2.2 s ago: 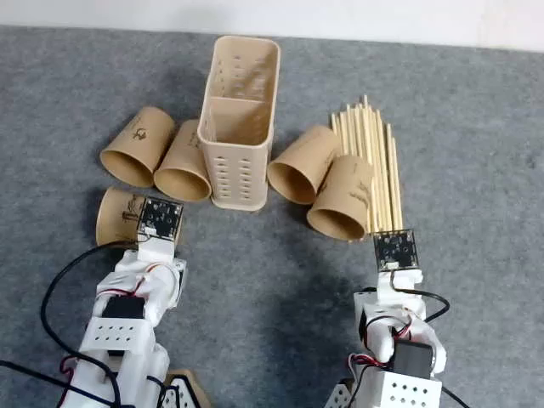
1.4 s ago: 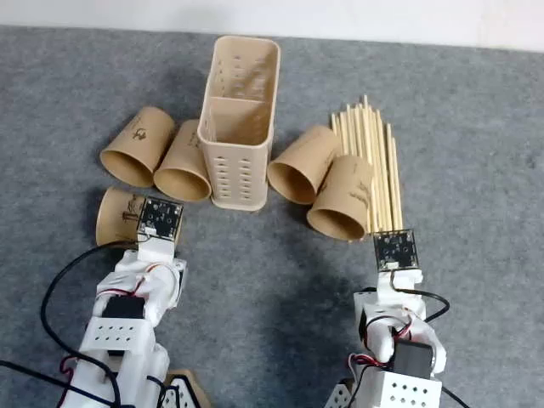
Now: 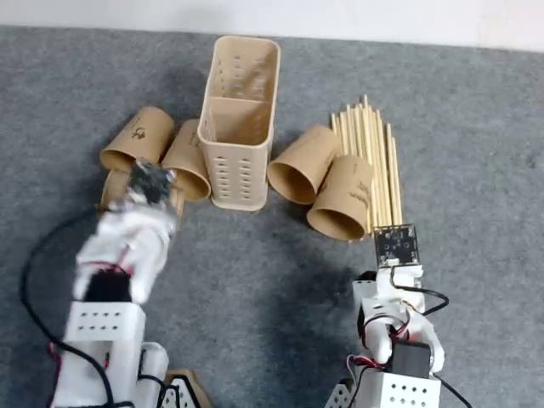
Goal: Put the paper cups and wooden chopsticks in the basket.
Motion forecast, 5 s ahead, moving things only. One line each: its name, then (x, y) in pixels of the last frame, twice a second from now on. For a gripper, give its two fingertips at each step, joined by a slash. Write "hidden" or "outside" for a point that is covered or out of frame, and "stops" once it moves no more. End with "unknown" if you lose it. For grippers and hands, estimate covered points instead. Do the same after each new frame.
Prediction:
brown paper cup: (141, 199) (141, 203) (141, 203) (152, 202) (166, 198) (166, 185) (179, 133) (192, 80) (207, 41) (231, 57) (244, 75)
left gripper: (153, 228)/(143, 225) (78, 189)/(55, 190) (133, 200)/(100, 201) (154, 211)/(123, 203) (181, 210)/(157, 198) (190, 191)/(181, 186) (203, 141)/(195, 136) (217, 92)/(210, 87) (231, 54)/(224, 49) (237, 61)/(227, 55) (186, 75)/(167, 67)

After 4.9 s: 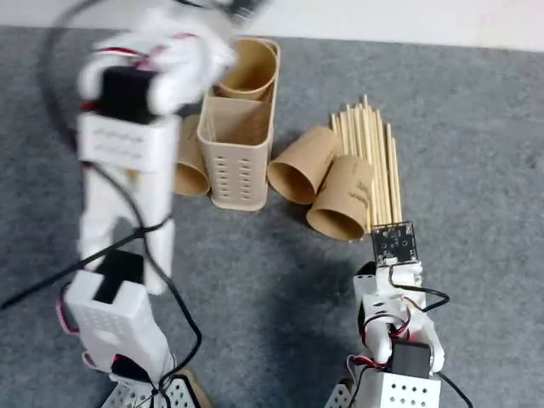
brown paper cup: (136, 142) (136, 142) (136, 142) (138, 142) (146, 124) (159, 95) (172, 66) (193, 55) (221, 55) (248, 56) (246, 66)
left gripper: (212, 61)/(194, 51) (78, 133)/(58, 132) (66, 179)/(43, 174) (97, 178)/(73, 169) (129, 148)/(109, 137) (142, 113)/(127, 106) (155, 78)/(145, 74) (176, 62)/(167, 58) (204, 59)/(192, 53) (232, 55)/(217, 49) (151, 67)/(133, 63)

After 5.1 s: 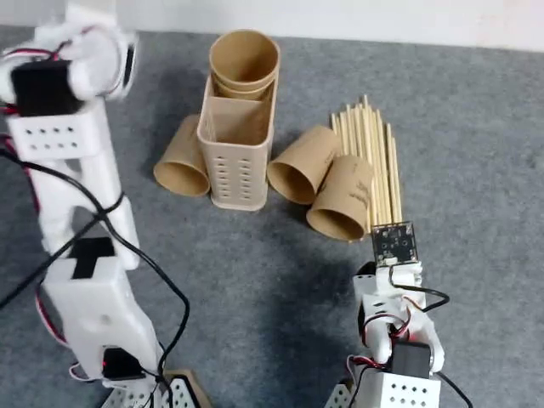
brown paper cup: (184, 156) (184, 156) (186, 155) (190, 148) (205, 117) (220, 86) (238, 72) (239, 66) (246, 59) (244, 65) (244, 65)
left gripper: (130, 70)/(110, 66) (140, 174)/(119, 165) (159, 168)/(145, 161) (176, 156)/(168, 151) (186, 126)/(178, 120) (196, 95)/(189, 89) (216, 79)/(209, 74) (220, 65)/(213, 60) (227, 59)/(218, 54) (207, 71)/(193, 65) (177, 98)/(159, 91)

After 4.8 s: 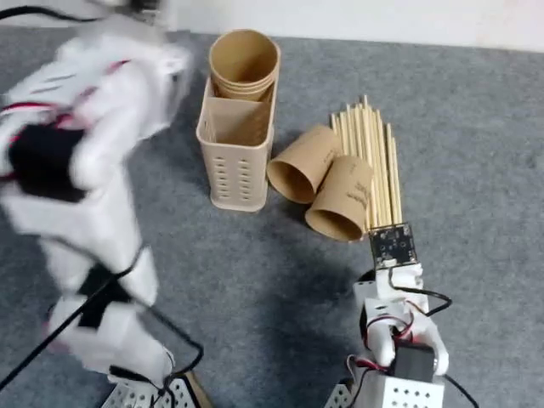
brown paper cup: (342, 198) (346, 193) (350, 187) (354, 182) (354, 178) (354, 174) (355, 134) (327, 104) (279, 82) (242, 64) (243, 58)
brown paper cup: (303, 164) (303, 163) (303, 163) (303, 162) (303, 162) (303, 162) (296, 159) stops
left gripper: (180, 72)/(162, 65) (171, 138)/(154, 131) (162, 203)/(147, 198) (153, 269)/(139, 264) (154, 269)/(141, 264) stops
right gripper: (369, 273)/(378, 271) (362, 254)/(374, 247) (355, 235)/(370, 222) (348, 217)/(366, 197) (357, 206)/(378, 186) (364, 185)/(375, 176) (372, 133)/(380, 126) (347, 99)/(354, 93) (300, 77)/(307, 71) (263, 60)/(271, 55) (259, 53)/(267, 48)

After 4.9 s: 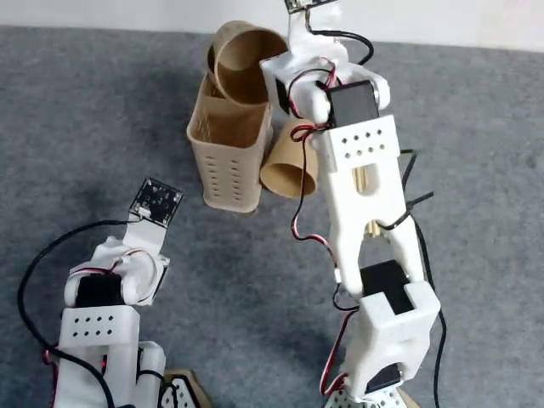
brown paper cup: (247, 62) (224, 43) (250, 60) (246, 60) (243, 60) stops
brown paper cup: (293, 158) (293, 158) (295, 158) (295, 158) (294, 158) (294, 158) (289, 155) (301, 134) (312, 99) (284, 89) (256, 78)
right gripper: (266, 61)/(275, 56) (230, 19)/(239, 14) (255, 58)/(270, 50) (269, 109)/(287, 98) (282, 161)/(304, 146) (291, 202)/(320, 177) (297, 178)/(313, 164) (318, 145)/(326, 138) (334, 112)/(341, 105) (308, 99)/(315, 92) (282, 85)/(289, 78)

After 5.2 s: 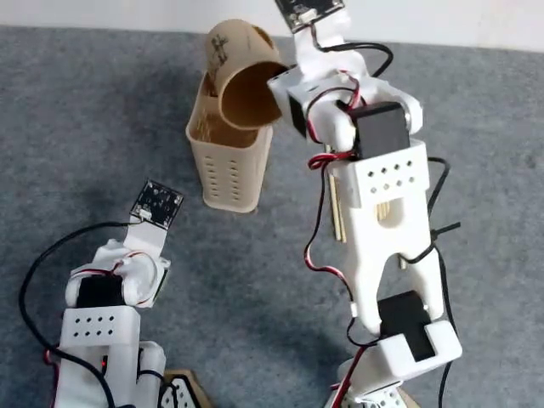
brown paper cup: (241, 77) (241, 77) (236, 77) (231, 73) (233, 74) (237, 75) (238, 76) (238, 76) (238, 76) (238, 76) (241, 90)
brown paper cup: (241, 71) (241, 71) (236, 71) (230, 67) (232, 68) (237, 70) (238, 71) (238, 71) (238, 71) (238, 71) (241, 86)
brown paper cup: (241, 66) (241, 66) (236, 66) (229, 62) (232, 63) (237, 66) (238, 66) (238, 66) (238, 66) (238, 66) (242, 82)
brown paper cup: (241, 60) (241, 60) (235, 60) (228, 57) (231, 58) (237, 61) (238, 62) (238, 62) (238, 62) (238, 62) (243, 77)
brown paper cup: (245, 74) (246, 65) (222, 45) (221, 42) (228, 48) (235, 55) (238, 58) (238, 58) (238, 58) (238, 58) (244, 73)
beige plastic basket: (232, 127) (232, 127) (230, 126) (227, 122) (228, 123) (231, 125) (232, 125) (232, 125) (232, 125) (233, 126) (230, 140)
left gripper: (159, 271)/(145, 267) (159, 271)/(145, 267) (159, 271)/(145, 267) (159, 271)/(145, 267) (160, 271)/(146, 267) (161, 271)/(148, 267) (163, 250)/(143, 247) (171, 168)/(132, 170) (202, 112)/(167, 107) (214, 132)/(194, 126) (209, 141)/(200, 138)
right gripper: (271, 80)/(279, 73) (269, 63)/(277, 57) (237, 30)/(245, 25) (234, 25)/(243, 20) (239, 22)/(249, 17) (242, 18)/(255, 13) (255, 66)/(273, 58) (322, 106)/(354, 99) (347, 199)/(381, 194) (337, 265)/(371, 255) (335, 262)/(369, 253)

